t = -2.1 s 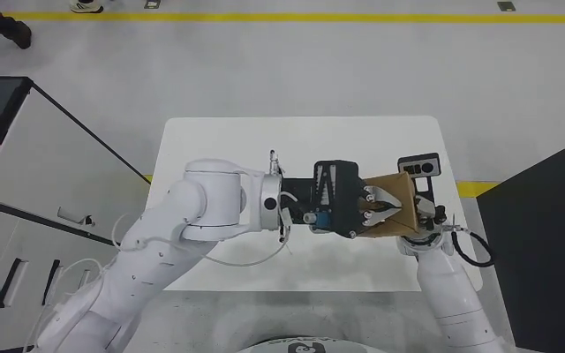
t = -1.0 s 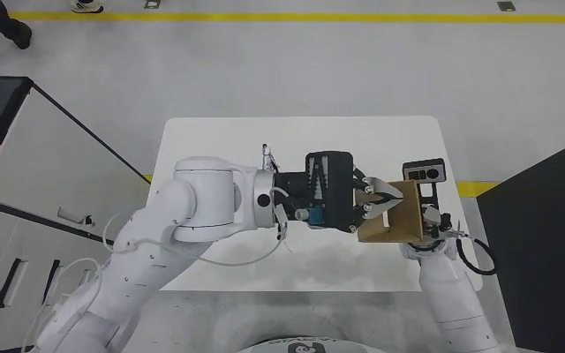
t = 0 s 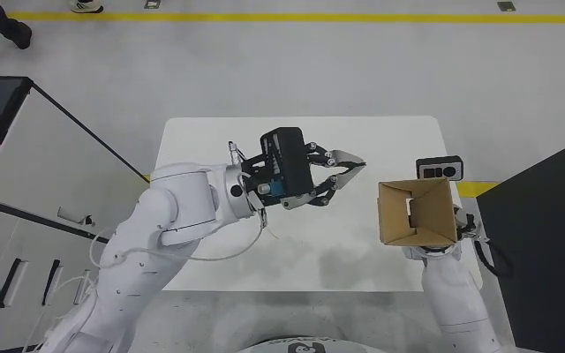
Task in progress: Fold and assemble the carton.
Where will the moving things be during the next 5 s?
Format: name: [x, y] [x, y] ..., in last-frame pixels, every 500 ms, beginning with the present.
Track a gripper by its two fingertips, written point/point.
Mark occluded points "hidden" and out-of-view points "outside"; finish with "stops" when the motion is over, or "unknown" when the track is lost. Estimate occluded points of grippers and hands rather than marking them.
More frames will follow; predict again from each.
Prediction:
brown cardboard carton: [418, 213] [409, 208] [400, 203] [395, 202] [391, 201] [380, 199] [373, 197] [365, 194] [359, 197] stops
left gripper: [365, 162]/[365, 165] [365, 164]/[365, 166] [365, 165]/[365, 167] [356, 147]/[364, 180] [345, 125]/[363, 196] [338, 137]/[352, 221] [341, 146]/[353, 226] [343, 155]/[354, 231] [351, 162]/[359, 236] [354, 170]/[360, 232] [354, 170]/[360, 228]
right gripper: [448, 211]/[445, 214] [438, 205]/[436, 208] [429, 199]/[427, 202] [421, 198]/[420, 202] [414, 199]/[414, 203] [388, 199]/[389, 203] [377, 197]/[377, 200] [365, 194]/[365, 198] [356, 198]/[356, 201] [355, 201]/[356, 204] [361, 197]/[363, 202]

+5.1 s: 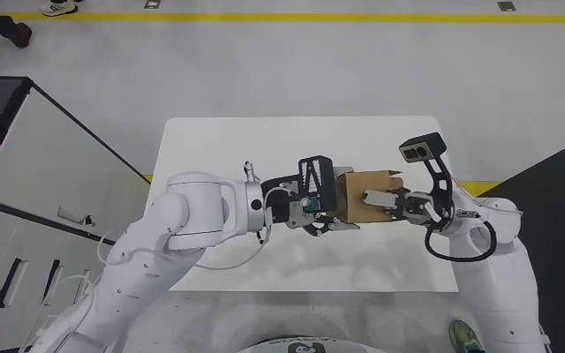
brown cardboard carton: [362, 197] [365, 195] [369, 195] [375, 199] [372, 199] [368, 201] [372, 197] [375, 199] [374, 201] [372, 199] [367, 195]
left gripper: [354, 169]/[360, 228] [349, 166]/[357, 226] [346, 164]/[354, 226] [347, 166]/[354, 230] [342, 166]/[350, 231] [341, 167]/[347, 233] [346, 164]/[351, 230] [354, 167]/[357, 233] [357, 169]/[360, 234] [357, 166]/[361, 231] [351, 162]/[356, 226]
right gripper: [363, 196]/[365, 201] [391, 189]/[396, 197] [419, 184]/[424, 195] [444, 184]/[441, 198] [430, 185]/[429, 196] [412, 188]/[413, 194] [404, 189]/[405, 195] [382, 193]/[383, 198] [367, 196]/[368, 200] [363, 196]/[364, 200] [360, 193]/[361, 198]

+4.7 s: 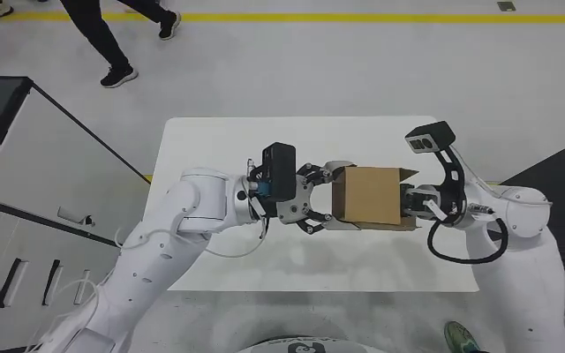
brown cardboard carton: [371, 199] [365, 193] [363, 192] [367, 192] [367, 194] [365, 194] [365, 192] [366, 188] [366, 189] stops
left gripper: [357, 165]/[361, 229] [348, 161]/[353, 224] [347, 159]/[353, 222] [351, 161]/[359, 225] [352, 164]/[360, 230] [352, 164]/[359, 232] [350, 163]/[359, 229] stops
right gripper: [362, 196]/[363, 200] [359, 192]/[360, 196] [355, 191]/[356, 195] [360, 188]/[361, 192] [362, 190]/[363, 194] [358, 190]/[359, 195] [362, 188]/[363, 192] [378, 183]/[378, 188] [387, 177]/[385, 190] [396, 172]/[392, 192] [389, 177]/[386, 191]

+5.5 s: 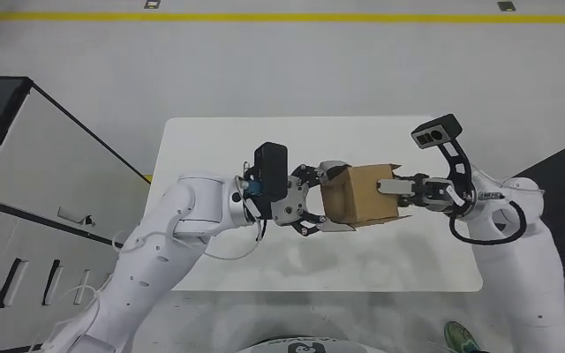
brown cardboard carton: [360, 195] [389, 197] [395, 199] [395, 197] [392, 195] [381, 188] [367, 180] [354, 183] [345, 192] stops
left gripper: [350, 165]/[356, 230] [331, 151]/[341, 242] [328, 151]/[339, 241] [328, 151]/[339, 241] [328, 151]/[339, 241] [327, 152]/[337, 242] [327, 152]/[339, 238] [328, 153]/[338, 235] [330, 156]/[340, 233] [335, 167]/[344, 233] [336, 172]/[343, 226]
right gripper: [377, 185]/[378, 190] [418, 186]/[418, 191] [429, 185]/[428, 190] [429, 181]/[428, 186] [426, 178]/[425, 182] [412, 174]/[412, 178] [393, 168]/[393, 172] [372, 172]/[372, 177] [357, 184]/[358, 188] [353, 187]/[354, 192] [359, 186]/[361, 194]

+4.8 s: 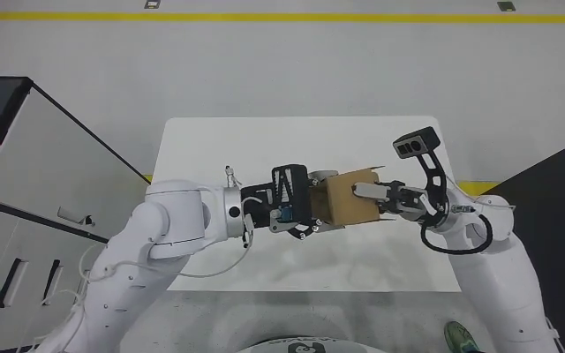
brown cardboard carton: [345, 197] [343, 194] [355, 201] [356, 199] [363, 207] [370, 215] [373, 217] [376, 219] [377, 218] [374, 214] [372, 215]
left gripper: [338, 173]/[345, 227] [333, 169]/[340, 225] [335, 174]/[343, 233] [328, 170]/[337, 229] [332, 174]/[340, 236] [337, 178]/[342, 243] [335, 178]/[341, 244] [340, 181]/[345, 247] [342, 182]/[348, 246] stops
right gripper: [352, 188]/[353, 192] [370, 182]/[373, 197] [421, 176]/[427, 190] [447, 176]/[443, 190] [443, 169]/[441, 183] [440, 161]/[438, 175] [432, 164]/[430, 177] [416, 171]/[417, 180] [400, 178]/[401, 184] [389, 185]/[390, 190] [380, 190]/[382, 195]

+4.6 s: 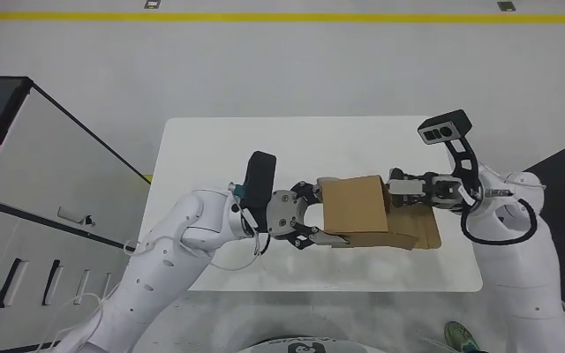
brown cardboard carton: [373, 214] [372, 215] [370, 214] [357, 190] [352, 183] [351, 184] [348, 181] [349, 185] [355, 196] stops
left gripper: [342, 180]/[350, 243] [343, 183]/[350, 244] [341, 183]/[349, 244] [328, 164]/[341, 222] [322, 159]/[338, 215] [322, 160]/[338, 217] [318, 158]/[336, 215] [320, 162]/[338, 219] [328, 170]/[343, 228] stops
right gripper: [387, 186]/[388, 192] [379, 192]/[380, 196] [378, 193]/[380, 198] [398, 193]/[400, 197] [401, 192]/[404, 197] [397, 192]/[400, 196] [396, 192]/[399, 196] [390, 190]/[392, 195] [378, 196]/[380, 200] [371, 200]/[373, 203] [369, 196]/[371, 200]

